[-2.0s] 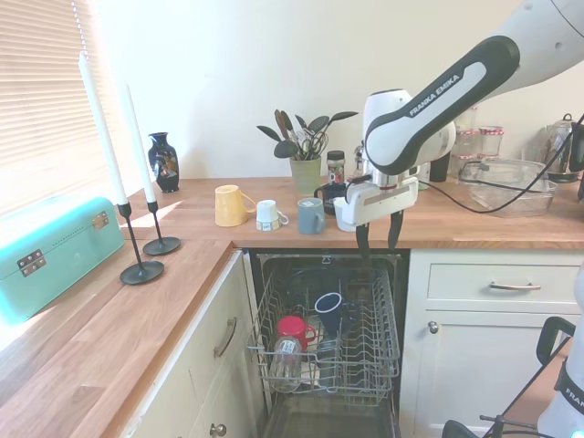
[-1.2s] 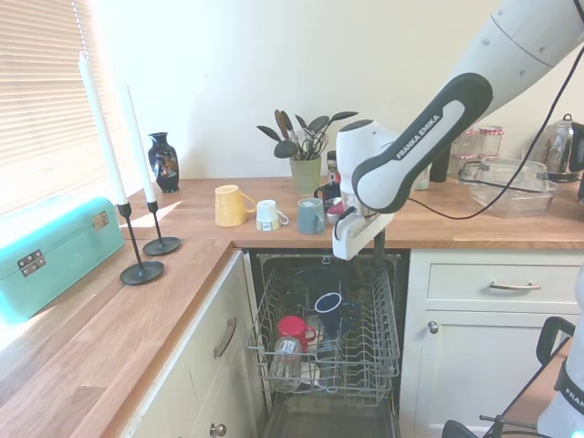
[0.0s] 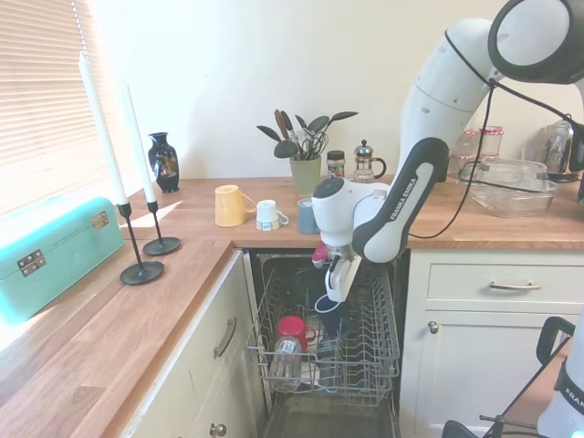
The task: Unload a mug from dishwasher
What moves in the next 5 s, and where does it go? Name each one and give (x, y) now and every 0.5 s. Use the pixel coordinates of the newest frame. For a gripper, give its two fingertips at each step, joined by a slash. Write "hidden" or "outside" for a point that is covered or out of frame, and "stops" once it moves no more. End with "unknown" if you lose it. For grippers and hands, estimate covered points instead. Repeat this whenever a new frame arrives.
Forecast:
dark blue mug: (335, 315) (335, 315) (335, 315) (335, 315) (335, 316) (335, 316) (335, 316) (335, 316) (332, 310) (327, 301) (324, 296)
robot gripper: (346, 318)/(354, 296) (345, 328)/(352, 305) (339, 332)/(345, 308) (337, 331)/(343, 307) (343, 333)/(349, 310) (343, 335)/(350, 313) (344, 329)/(348, 318) (345, 327)/(348, 320) (343, 322)/(346, 315) (339, 314)/(342, 307) (335, 309)/(338, 302)

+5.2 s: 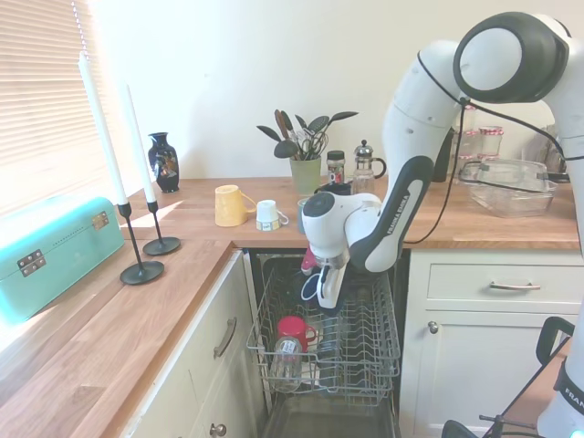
dark blue mug: (322, 294) (307, 273) (292, 251) (287, 228) (301, 216) (332, 214) (358, 210) (379, 208) (389, 213) stops
robot gripper: (334, 308)/(337, 300) (318, 285)/(323, 279) (303, 263)/(309, 257) (296, 238)/(303, 233) (310, 225)/(318, 220) (341, 222)/(349, 217) (366, 217)/(374, 213) (385, 214)/(394, 211) (393, 219)/(402, 216) stops

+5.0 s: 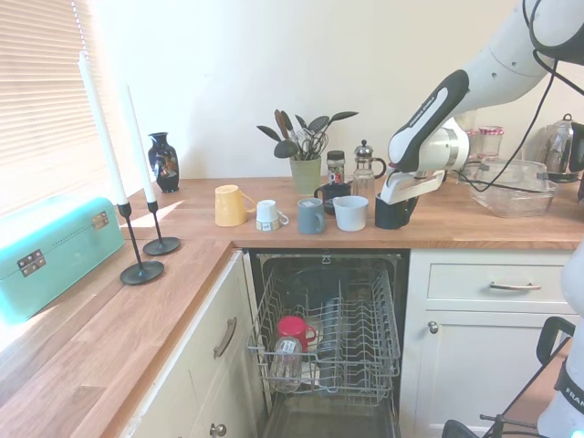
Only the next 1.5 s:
robot gripper: (394, 219)/(405, 216) (390, 221)/(407, 219) (389, 215)/(411, 212) (391, 204)/(415, 199)

